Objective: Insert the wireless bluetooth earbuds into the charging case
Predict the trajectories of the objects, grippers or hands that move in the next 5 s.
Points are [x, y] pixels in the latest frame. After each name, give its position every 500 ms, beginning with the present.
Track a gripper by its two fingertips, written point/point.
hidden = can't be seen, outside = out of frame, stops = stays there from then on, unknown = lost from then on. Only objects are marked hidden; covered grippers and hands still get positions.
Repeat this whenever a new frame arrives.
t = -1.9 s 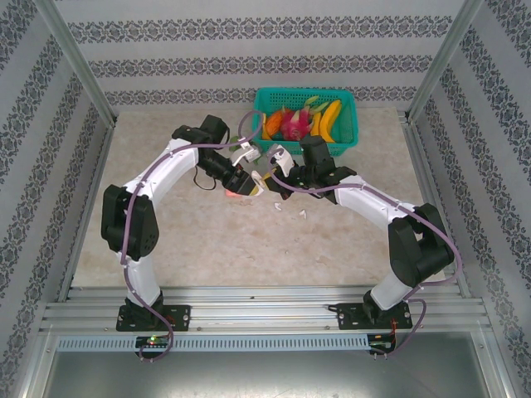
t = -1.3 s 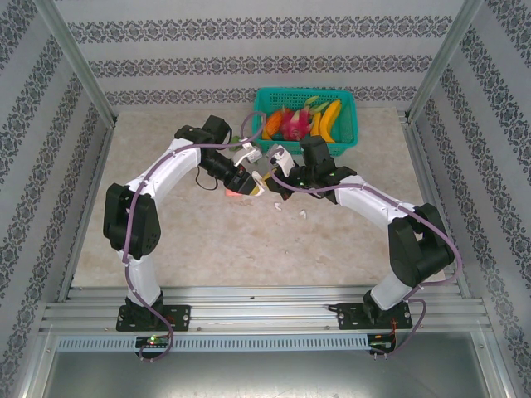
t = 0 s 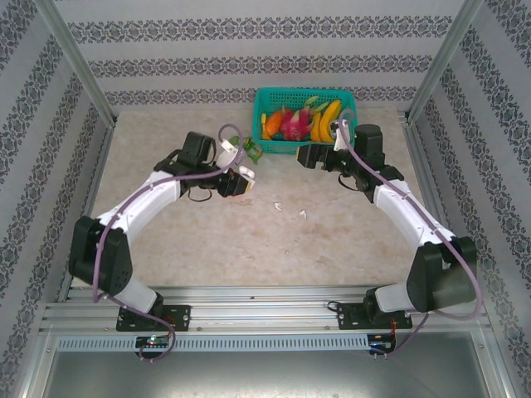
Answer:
white charging case: [246, 174] [240, 173] [239, 176] [243, 180] [241, 173] [239, 166] [235, 164] stops
robot's left gripper: [246, 183]/[250, 186] [237, 175]/[241, 179] [239, 180]/[243, 184] [246, 188]/[250, 193] [242, 174]/[247, 179] [241, 170]/[246, 175] [236, 166]/[241, 171] stops
robot's right gripper: [298, 152]/[318, 153] [304, 153]/[328, 157] [337, 155]/[366, 163] [304, 179]/[331, 182] [282, 196]/[304, 197] [273, 195]/[290, 195] [269, 204]/[283, 202] [272, 205]/[284, 203] stops

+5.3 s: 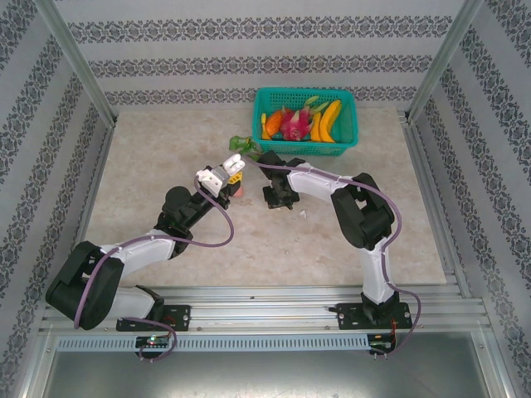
white charging case: [234, 164] [237, 163] [241, 161] [243, 158] [244, 153] [246, 148] stops
robot's left gripper: [235, 167]/[240, 172] [237, 169]/[242, 173] [242, 167]/[246, 172] [247, 156]/[252, 161] [250, 150]/[255, 155] stops
robot's right gripper: [275, 205]/[281, 203] [273, 187]/[279, 187] [279, 149]/[285, 150] [266, 138]/[271, 139] [253, 137]/[258, 137] [248, 145]/[253, 144] [245, 147]/[250, 147] [244, 147]/[248, 147] [243, 146]/[247, 146] stops

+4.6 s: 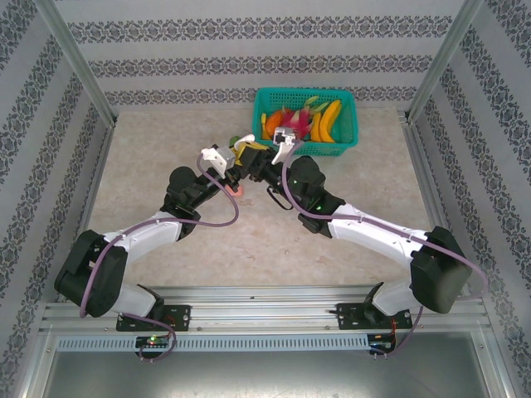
white charging case: [244, 144] [244, 145] [244, 148] [245, 150] [247, 155] [248, 158] [250, 161] [253, 163] [256, 166] stops
robot's left gripper: [250, 149]/[254, 154] [249, 150]/[254, 155] [250, 152]/[254, 157] [250, 156]/[255, 161] [253, 159]/[257, 165] [251, 162]/[256, 167] [251, 164]/[256, 169] [257, 167]/[261, 172] [259, 169]/[263, 174] stops
robot's right gripper: [241, 146]/[245, 146] [239, 148]/[243, 147] [239, 150]/[245, 149] [240, 151]/[249, 150] [247, 147]/[257, 146] [245, 149]/[255, 149] [243, 149]/[255, 150] [262, 145]/[277, 147] [273, 166]/[285, 168] [262, 174]/[273, 176] [261, 174]/[269, 176]

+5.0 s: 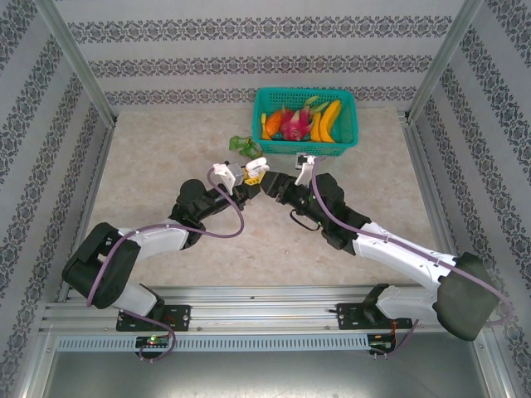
white charging case: [257, 167] [257, 167] [257, 167] [257, 168] [258, 170] [259, 172] [261, 182] [262, 189] stops
white earbud: [263, 169] hidden hidden hidden hidden hidden hidden [266, 191] hidden hidden hidden
robot's left gripper: [260, 171]/[264, 176] [261, 171]/[265, 177] [262, 172]/[265, 177] [262, 172]/[265, 177] [262, 174]/[266, 179] [263, 176]/[266, 181] [264, 189]/[267, 193] [265, 194]/[268, 198] [265, 197]/[268, 202] stops
robot's right gripper: [261, 174]/[269, 176] [259, 173]/[266, 175] [257, 169]/[262, 171] [257, 170]/[261, 171] [257, 173]/[260, 174] [259, 174]/[261, 175] [263, 186]/[264, 186] [269, 192]/[270, 193] [268, 194]/[273, 197] [267, 194]/[276, 198] [272, 191]/[285, 195]

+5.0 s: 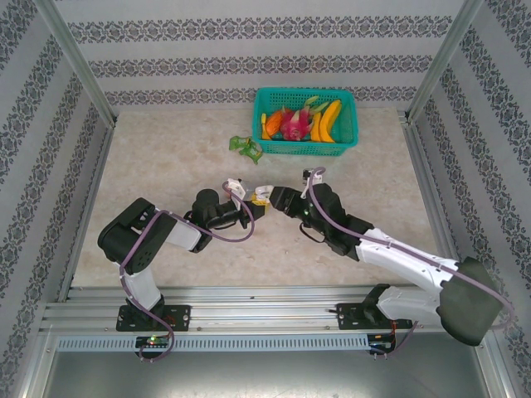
white charging case: [265, 192] [266, 192] [266, 191] [266, 191] [266, 191] [266, 192] [266, 192] [260, 190] [254, 188] [248, 186] [240, 183]
white earbud: hidden [271, 195] [271, 194] [271, 194] [271, 194] hidden [284, 219] hidden hidden hidden [270, 239]
robot's left gripper: [267, 198]/[270, 202] [268, 197]/[271, 201] [269, 196]/[271, 200] [269, 196]/[271, 200] [269, 196]/[271, 200] [269, 197]/[271, 201] [269, 197]/[272, 202] [264, 195]/[268, 199] [256, 189]/[260, 193] [249, 190]/[253, 195] [239, 188]/[244, 192]
robot's right gripper: [272, 191]/[285, 195] [277, 201]/[281, 202] [274, 207]/[276, 207] [273, 202]/[276, 203] [273, 200]/[276, 201] [271, 195]/[273, 196] [268, 189]/[271, 189] [284, 202]/[294, 206] [283, 229]/[299, 233] [273, 232]/[290, 235] [258, 222]/[274, 225]

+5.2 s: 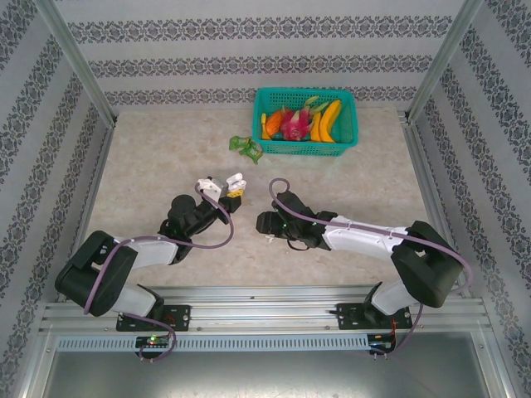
white earbud: [270, 239] hidden hidden hidden hidden hidden hidden hidden hidden hidden [281, 245]
robot's right gripper: [261, 224]/[277, 227] [263, 239]/[282, 241] [264, 236]/[283, 235] [266, 238]/[285, 237] [272, 241]/[292, 240] [283, 242]/[303, 241] [282, 235]/[303, 237] [276, 236]/[296, 240] [271, 234]/[291, 237] [261, 231]/[280, 234] [268, 229]/[287, 232]

